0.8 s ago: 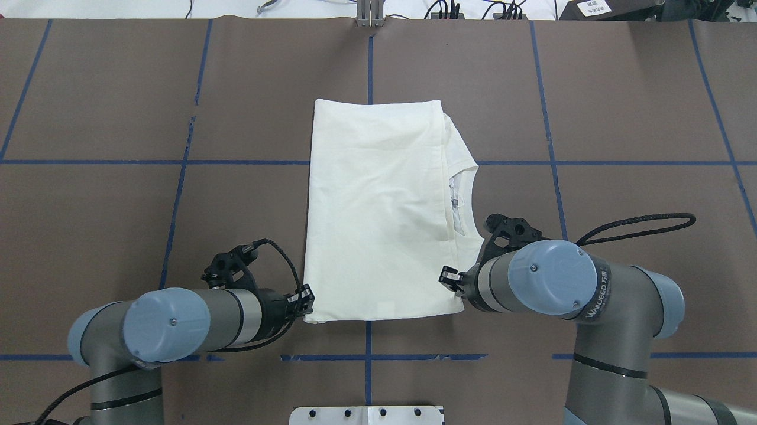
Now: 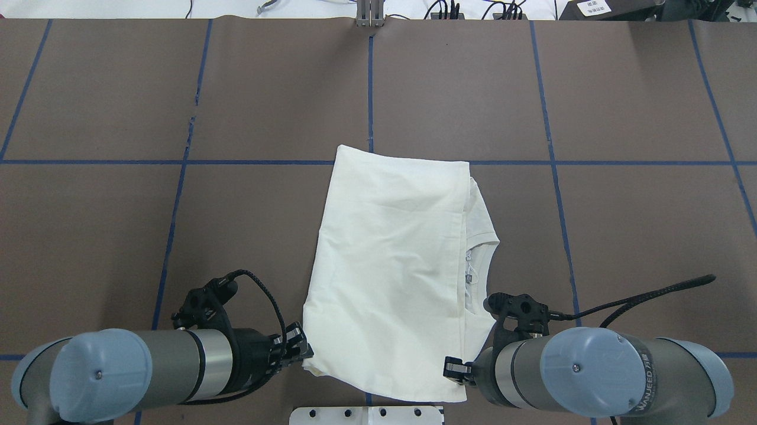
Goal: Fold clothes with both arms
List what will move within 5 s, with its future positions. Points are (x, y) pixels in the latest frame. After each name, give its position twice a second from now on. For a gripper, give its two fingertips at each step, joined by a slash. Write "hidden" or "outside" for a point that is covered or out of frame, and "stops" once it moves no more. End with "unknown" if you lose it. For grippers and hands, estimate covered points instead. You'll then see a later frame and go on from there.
white T-shirt: (396, 274) (399, 293) (400, 263) (406, 238) (408, 213) (405, 202) (402, 196) stops
robot's left gripper: (309, 349)/(310, 348) (318, 389)/(320, 388) (324, 321)/(325, 320) (339, 245)/(341, 244) (333, 183)/(335, 182) (330, 157)/(331, 156) (323, 145)/(329, 142) (311, 135)/(330, 122) (326, 151)/(327, 150) (341, 152)/(341, 152) (322, 120)/(322, 120)
robot's right gripper: (460, 377)/(462, 377) (477, 382)/(479, 382) (475, 303)/(477, 303) (463, 222)/(464, 223) (469, 192)/(471, 192) (467, 177)/(468, 178) (467, 170)/(469, 171) (452, 150)/(482, 164) (436, 176)/(468, 190) (453, 185)/(455, 186) (489, 151)/(489, 151)

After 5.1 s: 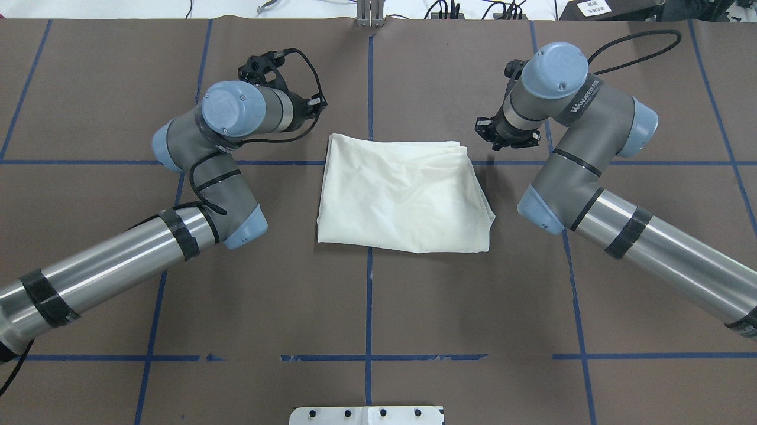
robot's left gripper: (315, 113)/(315, 113) (263, 94)/(264, 94) (153, 90)/(154, 90) outside outside outside outside outside outside outside outside
robot's right gripper: (494, 148)/(494, 148) (543, 112)/(543, 112) (677, 90)/(677, 90) outside outside outside outside (755, 134)/outside (751, 133)/outside (747, 130)/outside (730, 131)/outside

